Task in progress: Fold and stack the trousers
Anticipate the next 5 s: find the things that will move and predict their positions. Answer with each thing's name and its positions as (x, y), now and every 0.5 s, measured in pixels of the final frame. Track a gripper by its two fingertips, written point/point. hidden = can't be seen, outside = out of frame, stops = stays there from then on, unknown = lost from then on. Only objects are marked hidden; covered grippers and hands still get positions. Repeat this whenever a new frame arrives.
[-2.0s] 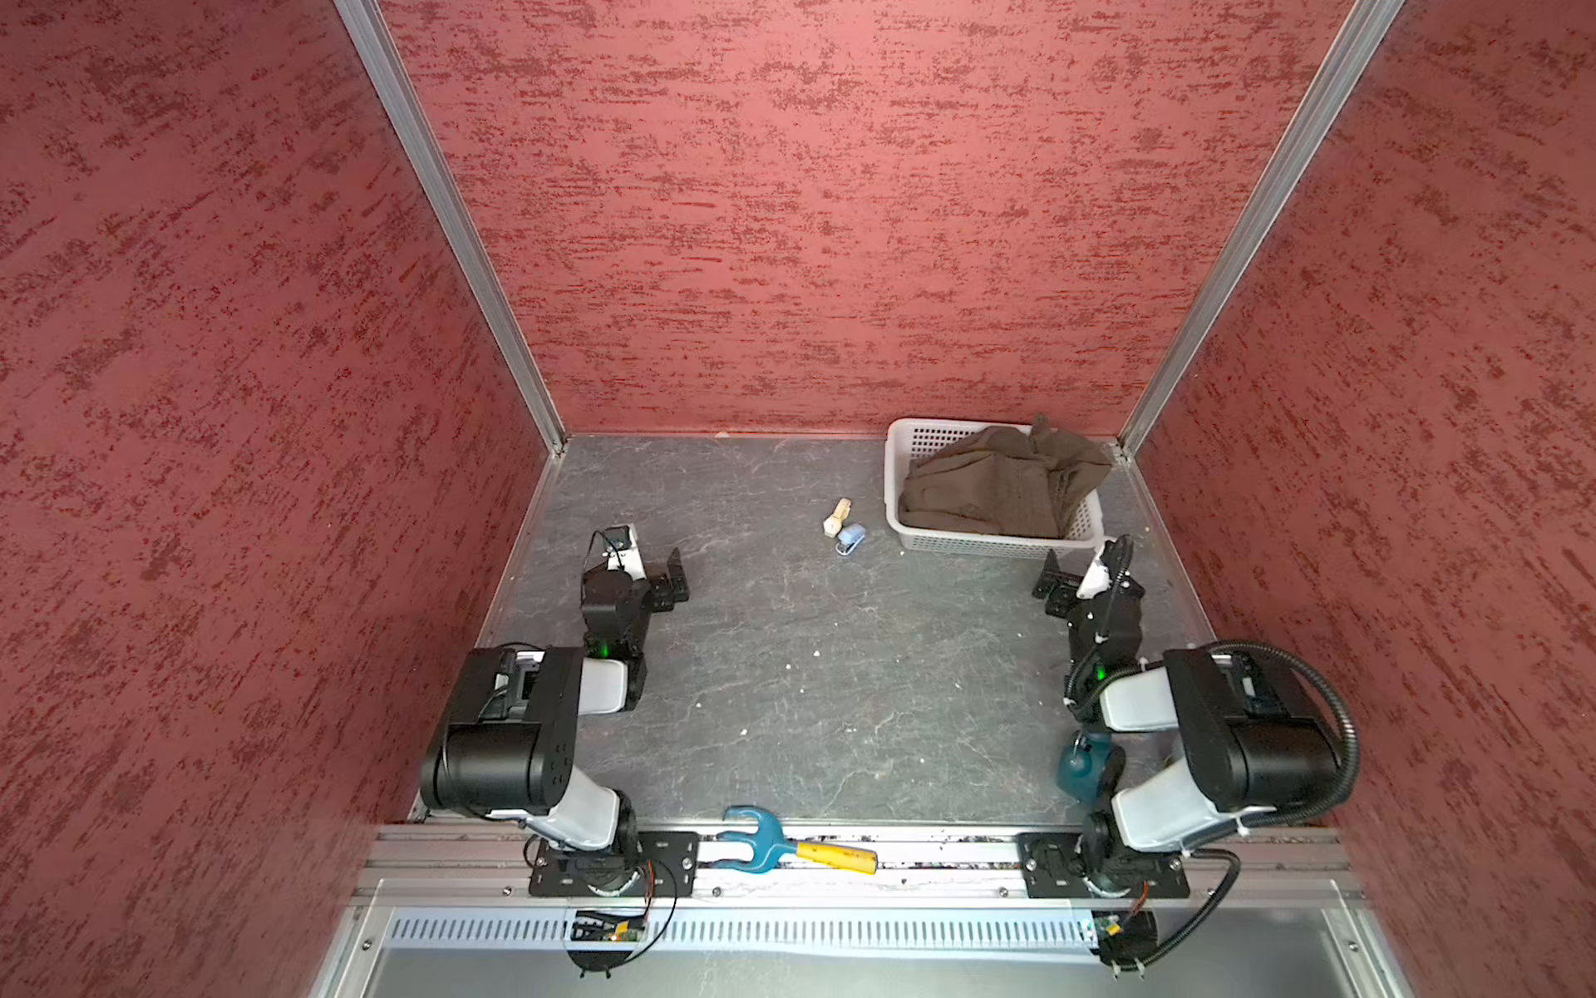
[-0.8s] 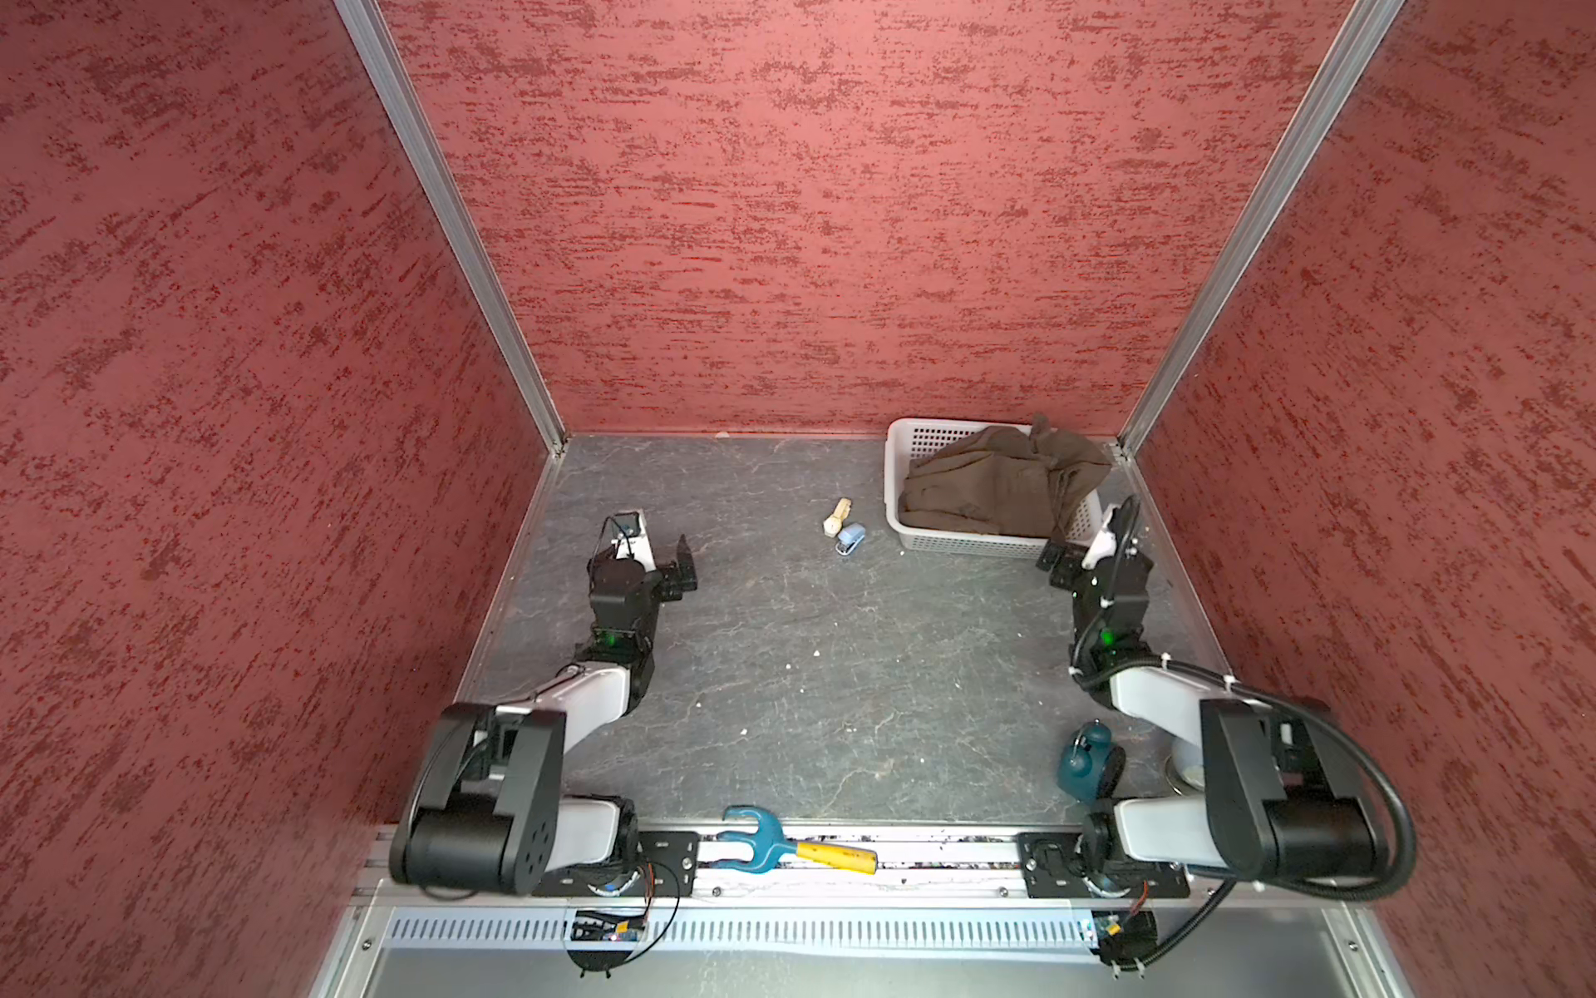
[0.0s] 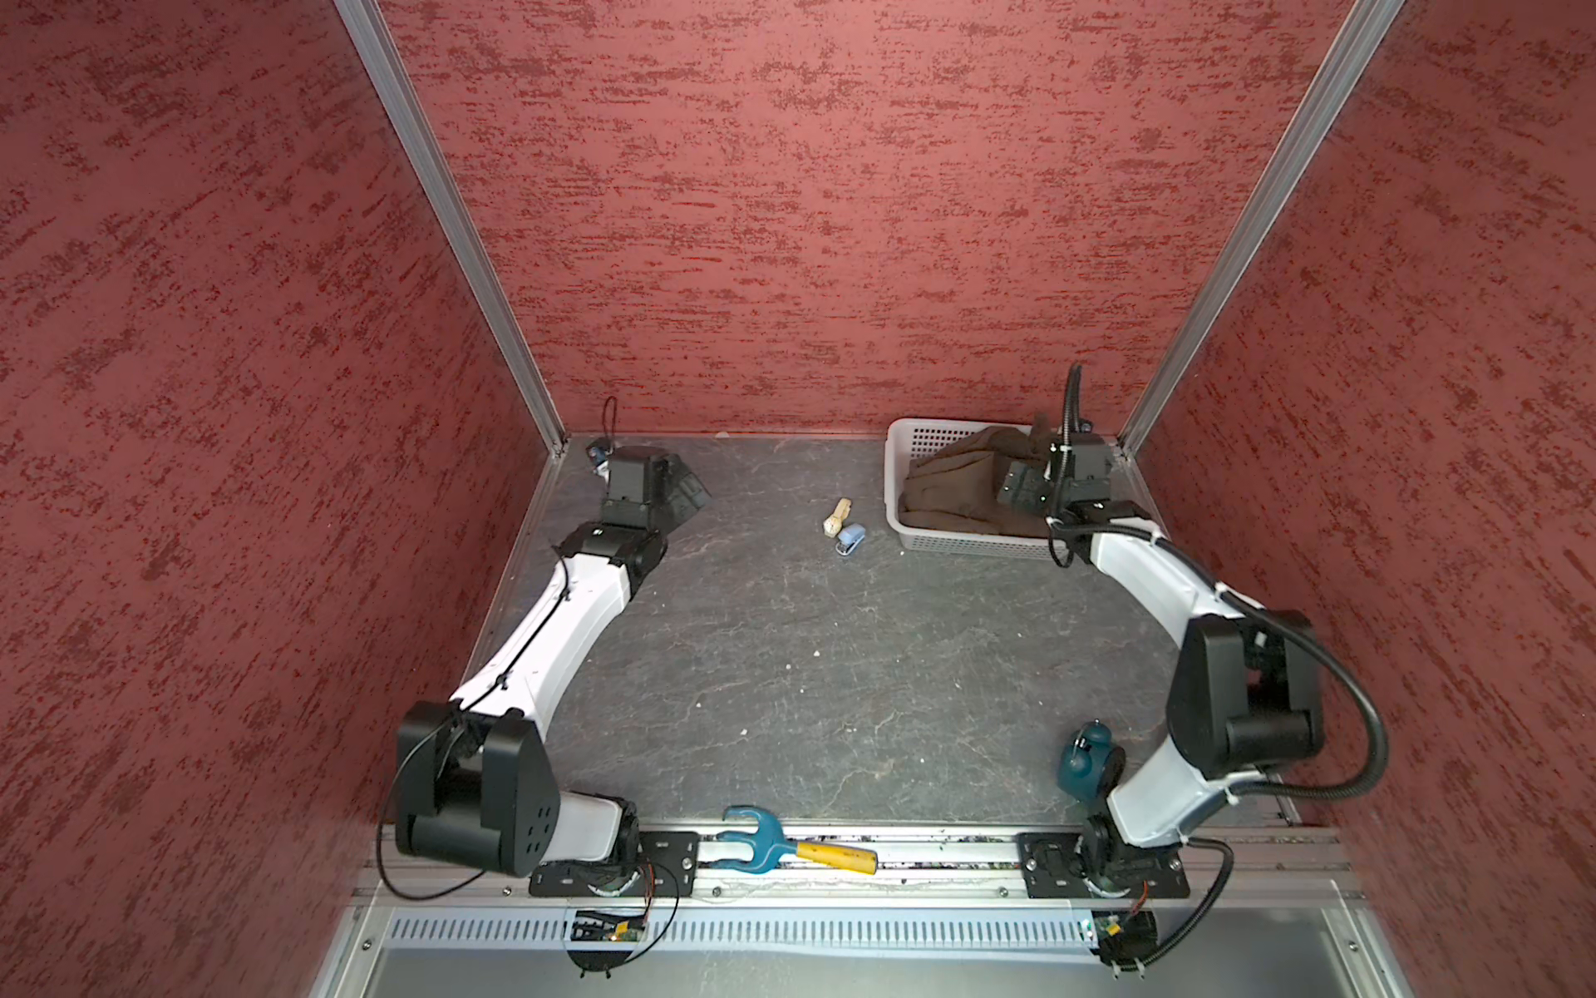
brown trousers: (1002, 482) (1002, 482) (1010, 459) (1017, 437) (1073, 357) (1043, 391) (934, 499) (865, 599) (834, 642) stops
white plastic basket: (993, 487) (993, 487) (1004, 478) (1015, 469) stops
robot's left gripper: (640, 514)/(690, 479) (809, 486)/(849, 473) (893, 514)/(927, 506) (932, 513)/(967, 504) (915, 472)/(968, 466) (834, 480)/(889, 473) (666, 524)/(722, 498) (626, 543)/(677, 504) (748, 514)/(806, 496) (893, 561)/(950, 577) (924, 585)/(961, 605)
robot's right gripper: (1008, 477)/(1065, 493) (952, 469)/(997, 484) (975, 481)/(976, 482) (1030, 360)/(1031, 361) (1123, 216)/(1125, 216) (1169, 166)/(1169, 165) (829, 350)/(829, 350) (731, 633)/(748, 615) (909, 514)/(958, 514) (978, 546)/(1015, 567) (1000, 552)/(1034, 578)

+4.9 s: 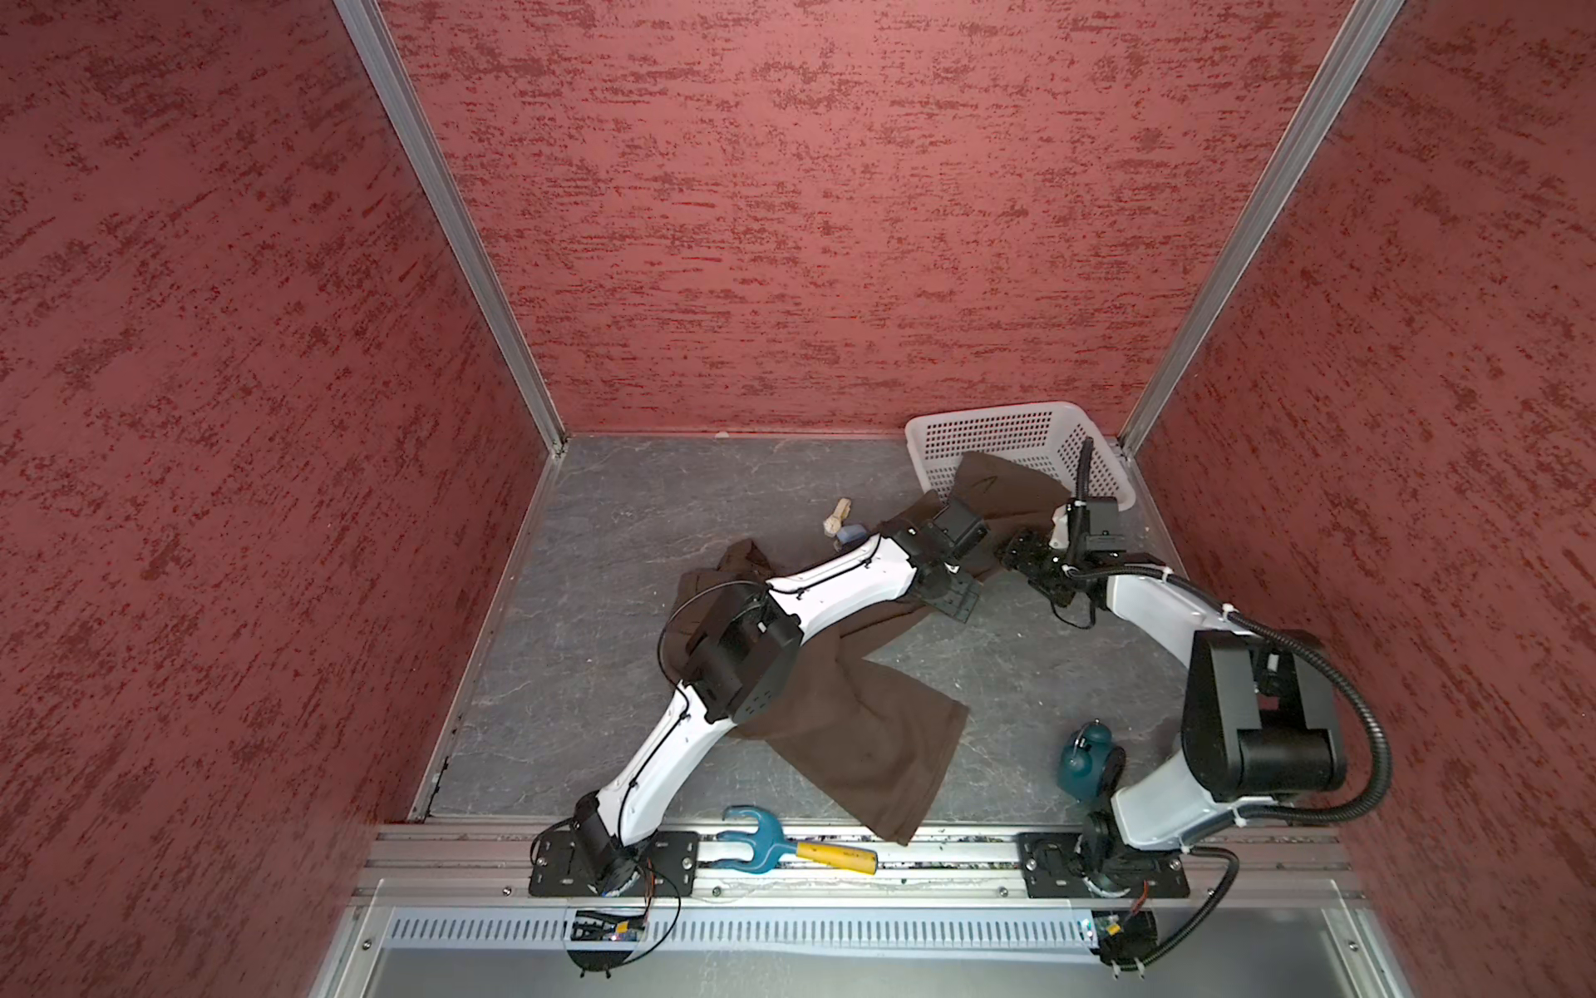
brown trousers: (833, 644) (833, 644) (848, 624) (811, 674) (819, 673) (827, 669) (828, 669) (828, 669) (834, 669) (844, 664) (855, 643)
robot's left gripper: (921, 581)/(966, 604) (942, 584)/(943, 584) (804, 459)/(806, 459) (668, 513)/(669, 513) (837, 490)/(839, 490) (871, 490)/(928, 496) (688, 570)/(733, 542) (728, 562)/(757, 544) (751, 513)/(784, 496) (760, 536)/(797, 522) (769, 532)/(770, 532)
robot's right gripper: (997, 552)/(1032, 577) (1020, 530)/(1054, 557) (1046, 517)/(1077, 539) (998, 522)/(1031, 536) (1015, 513)/(1053, 528) (1022, 512)/(1061, 527) (914, 554)/(956, 555) (804, 551)/(842, 542) (843, 566)/(845, 566) (904, 579)/(905, 579) (1008, 539)/(1009, 540)

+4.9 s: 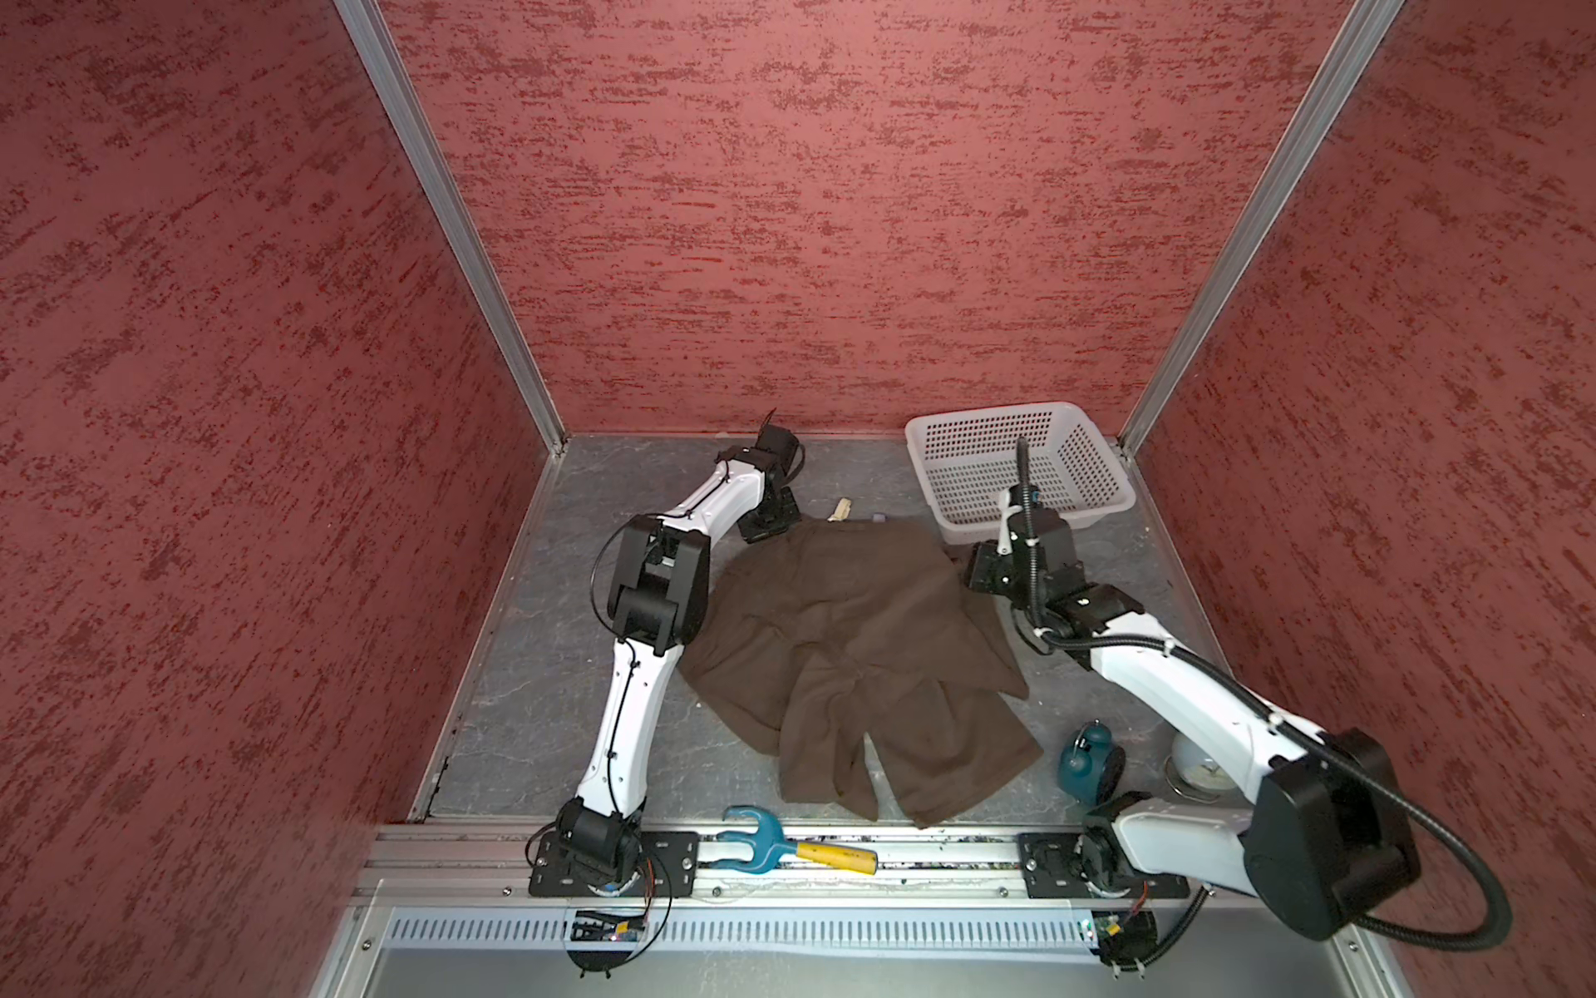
brown trousers: (858, 654) (848, 614) (853, 579) (842, 601) (835, 614) (835, 614) (835, 614) (835, 614) (835, 614) (838, 611) (830, 573)
robot's left gripper: (772, 533)/(774, 532) (719, 443)/(719, 442) (621, 518)/(622, 517) (613, 574)/(636, 550) (674, 545)/(720, 514) (722, 559)/(723, 559) (681, 439)/(699, 430) (639, 574)/(679, 542) (648, 586)/(687, 554) (668, 567)/(670, 565) (716, 377)/(718, 376)
robot's right gripper: (976, 550)/(977, 550) (1062, 501)/(1063, 502) (1123, 517)/(1124, 518) (1090, 564)/(1124, 580) (979, 582)/(1022, 588) (962, 595)/(1007, 600) (936, 565)/(989, 567) (895, 570)/(947, 557) (871, 563)/(921, 548) (855, 578)/(897, 567) (848, 562)/(895, 548)

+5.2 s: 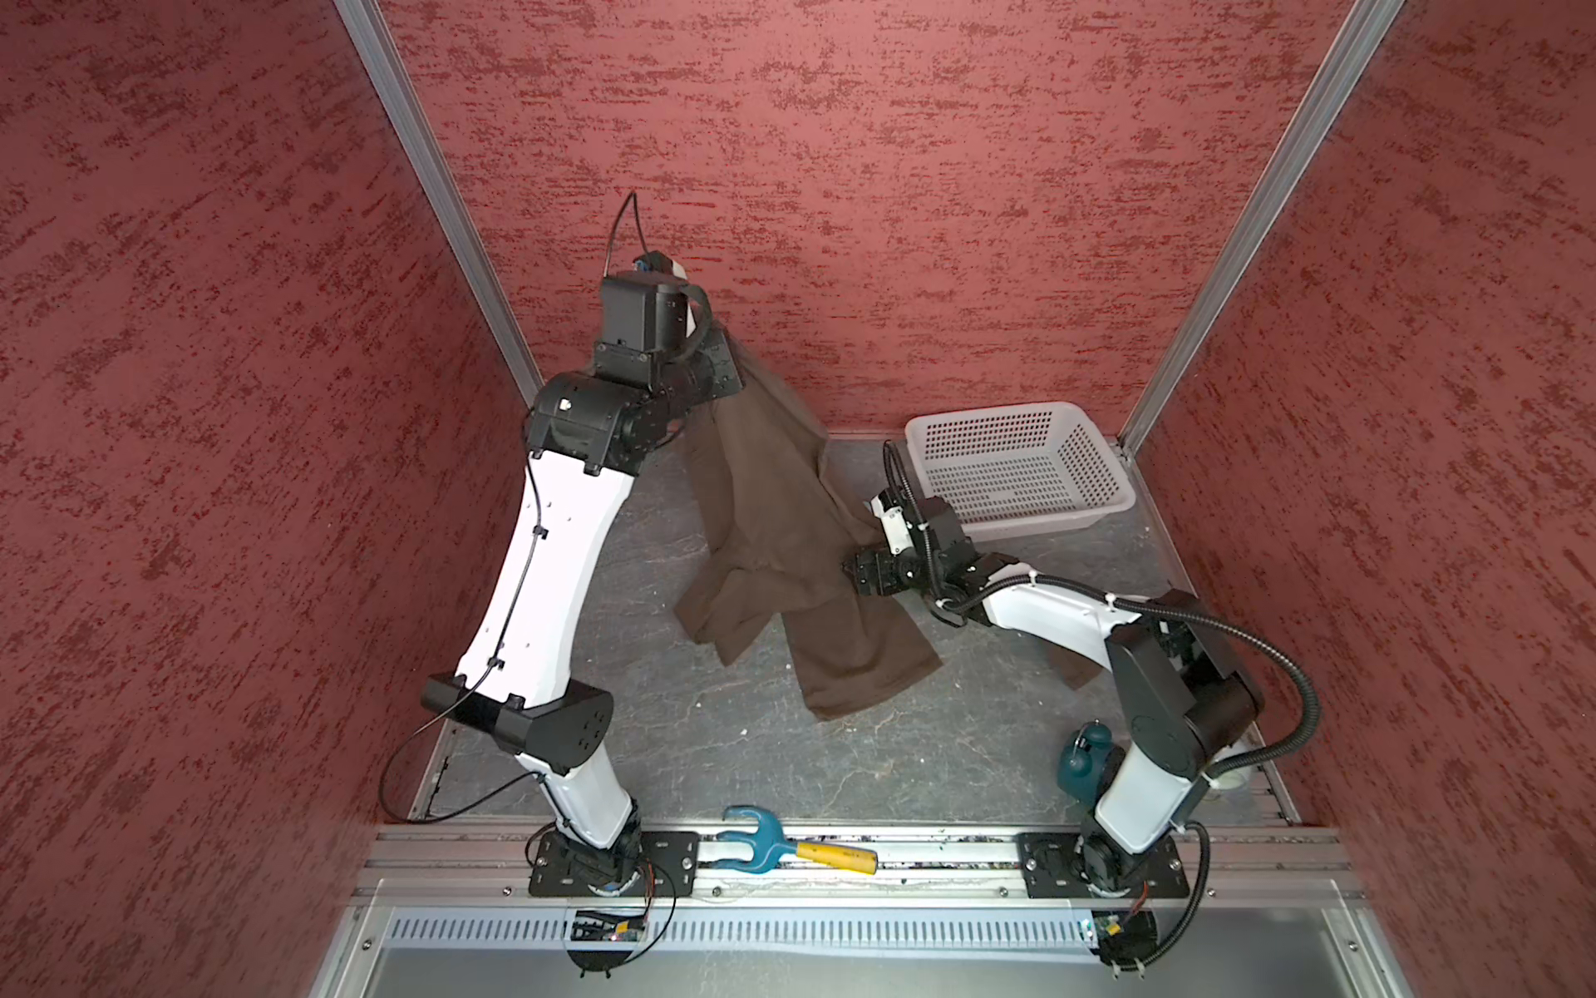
brown trousers: (823, 549) (833, 536) (844, 504) (812, 613) (817, 639) (810, 641) (808, 641) (823, 629) (818, 620) (797, 626) (793, 631)
robot's left gripper: (720, 353)/(723, 352) (717, 381)/(720, 380) (697, 314)/(701, 313) (588, 529)/(591, 527) (571, 606)/(597, 574) (619, 555)/(620, 554) (687, 564)/(714, 545) (678, 612)/(701, 595) (697, 603)/(698, 602) (634, 605)/(635, 605) (619, 615)/(648, 590)
robot's right gripper: (845, 565)/(893, 552) (873, 501)/(874, 501) (968, 428)/(970, 427) (804, 687)/(806, 685) (814, 650)/(831, 638) (864, 557)/(865, 557) (837, 580)/(872, 575) (843, 566)/(845, 566) (965, 521)/(966, 521) (978, 565)/(1014, 572) (947, 589)/(992, 592)

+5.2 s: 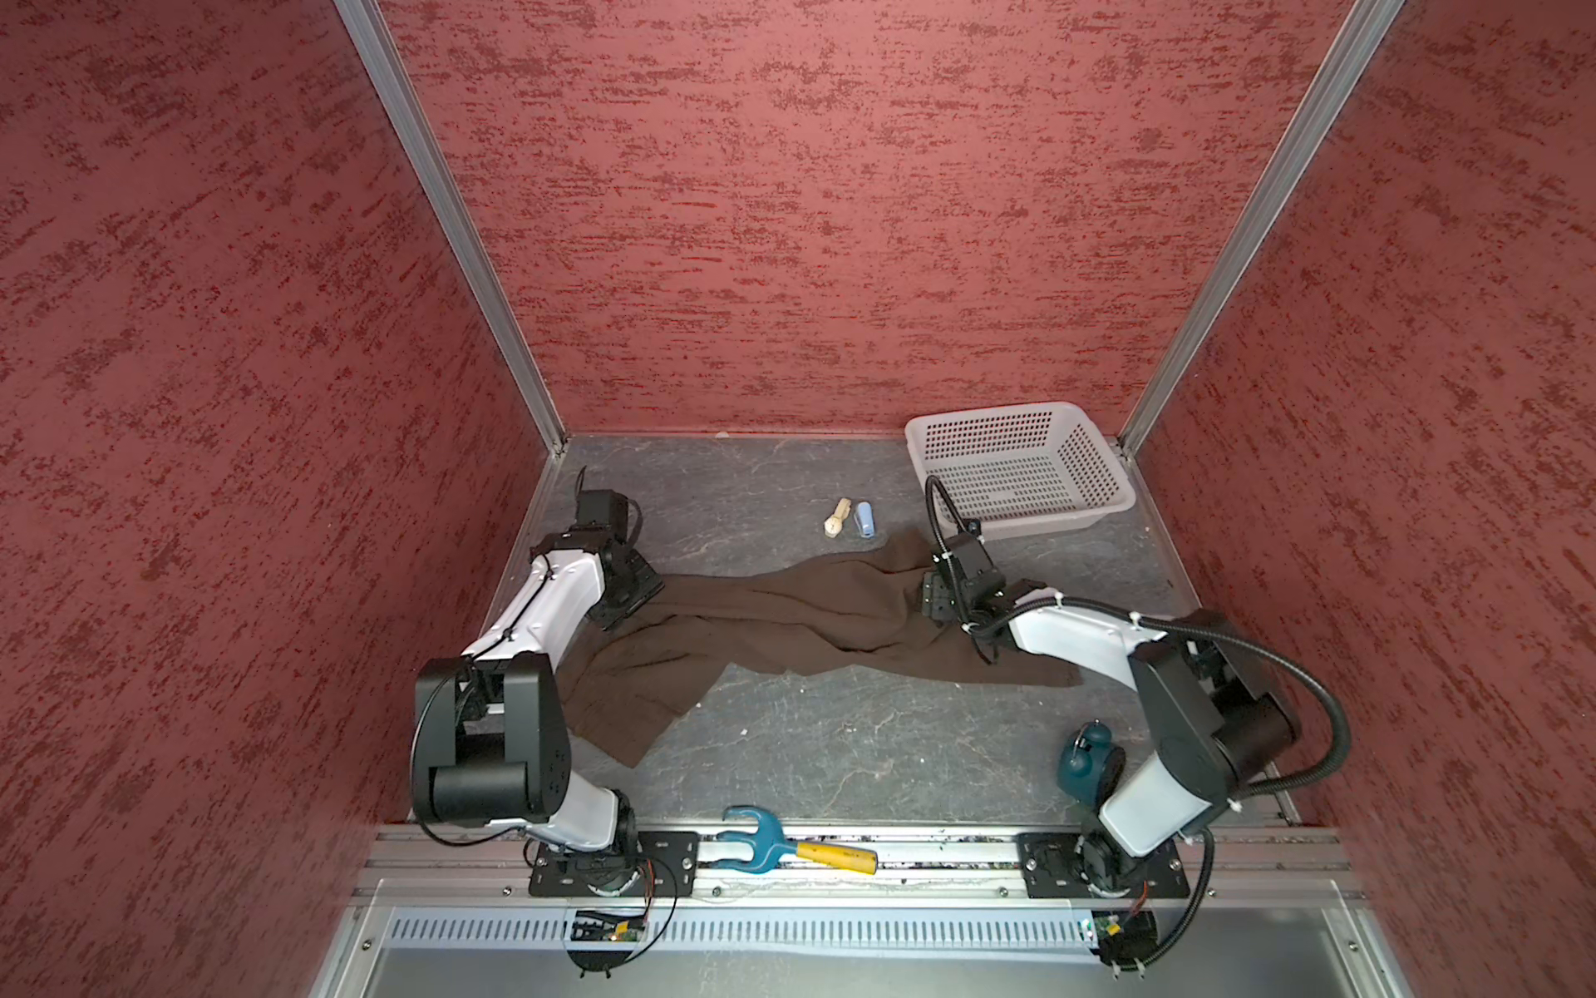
brown trousers: (795, 631) (814, 627) (816, 625) (809, 625) (810, 624) (810, 624) (810, 624) (810, 622) (822, 609) (837, 605) (845, 604)
robot's left gripper: (623, 614)/(649, 591) (636, 622)/(636, 621) (643, 597)/(643, 597) (597, 599)/(621, 576) (634, 577)/(660, 557) (720, 563)/(750, 553) (873, 571)/(900, 574) (909, 609)/(946, 622) (912, 612)/(947, 621) (739, 571)/(779, 557) (634, 674)/(676, 634)
robot's right gripper: (933, 588)/(979, 590) (973, 536)/(976, 536) (1002, 517)/(1037, 517) (966, 566)/(975, 565) (950, 584)/(968, 582) (955, 609)/(991, 616) (938, 596)/(980, 606) (963, 590)/(964, 591) (1000, 528)/(1002, 529) (1031, 536)/(1032, 536) (987, 619)/(1020, 639)

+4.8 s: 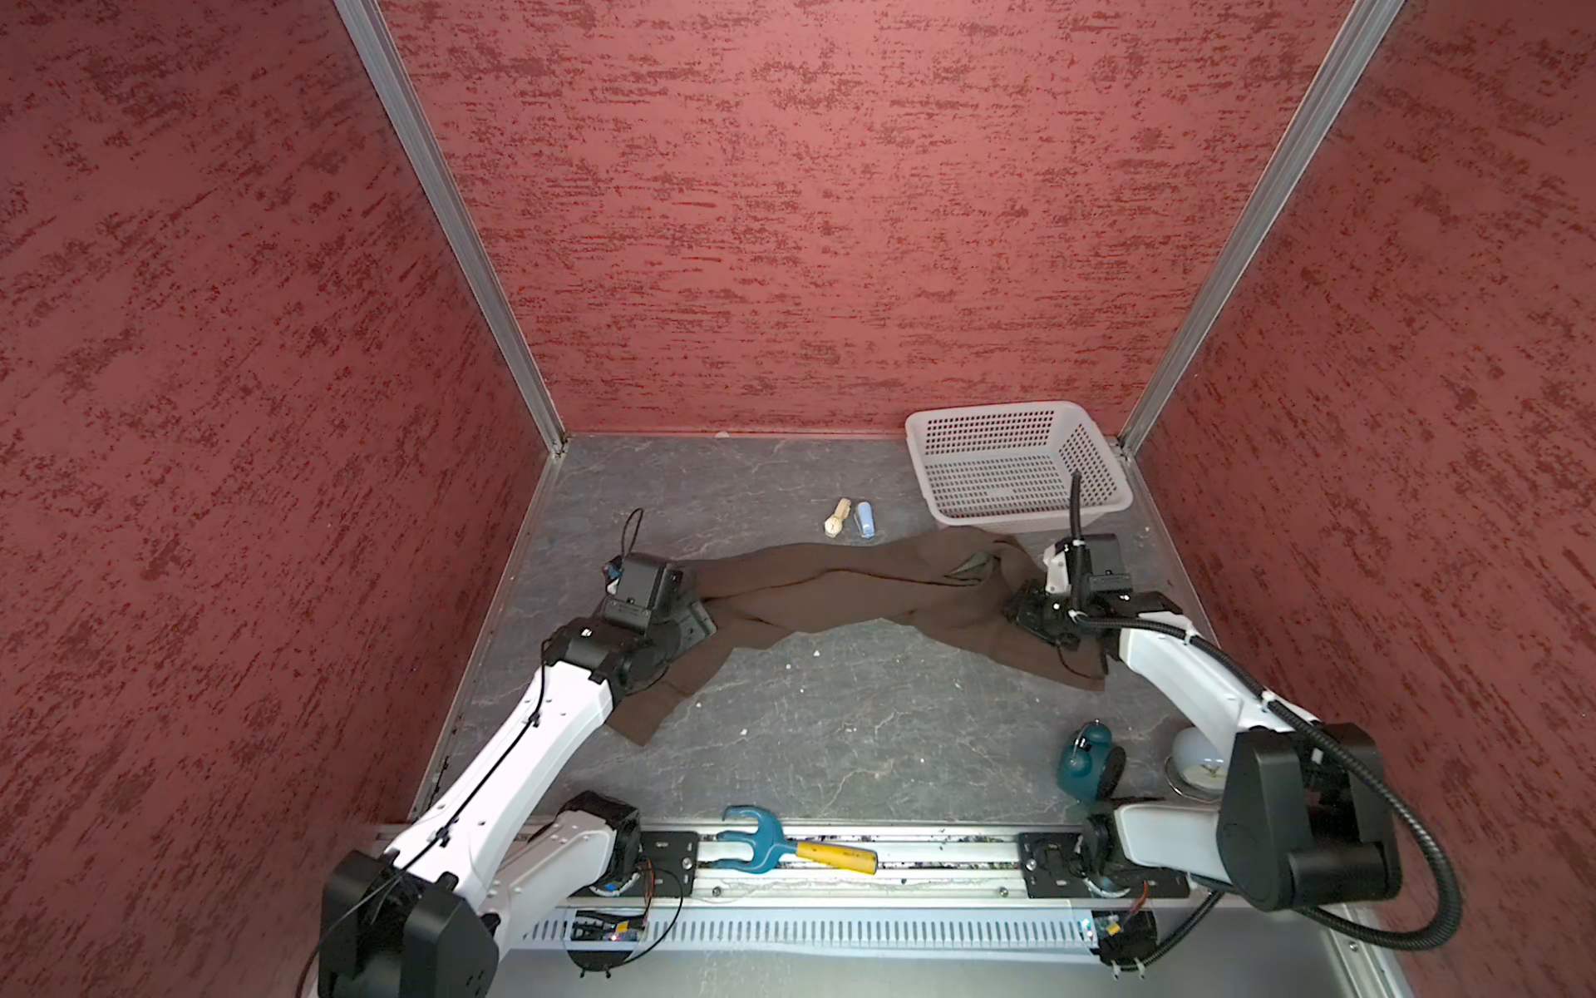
brown trousers: (845, 604) (845, 604) (833, 604) (843, 598) (859, 594) (863, 594) (859, 586) (859, 570) (870, 549) (828, 619) (838, 631)
robot's left gripper: (660, 646)/(703, 615) (625, 684)/(669, 637) (602, 653)/(648, 602) (609, 654)/(644, 616) (620, 662)/(658, 619) (650, 638)/(671, 617) (664, 648)/(677, 636) (627, 453)/(629, 452) (592, 591)/(595, 589) (602, 687)/(617, 667) (596, 682)/(627, 637)
robot's right gripper: (1000, 609)/(1018, 618) (982, 631)/(1016, 653) (1014, 609)/(1015, 609) (1101, 508)/(1102, 508) (1132, 500)/(1132, 501) (1127, 504)/(1128, 504) (1122, 507)/(1122, 507) (1142, 478)/(1143, 479) (1158, 520)/(1159, 520) (1108, 615)/(1109, 615) (1117, 595)/(1142, 630)

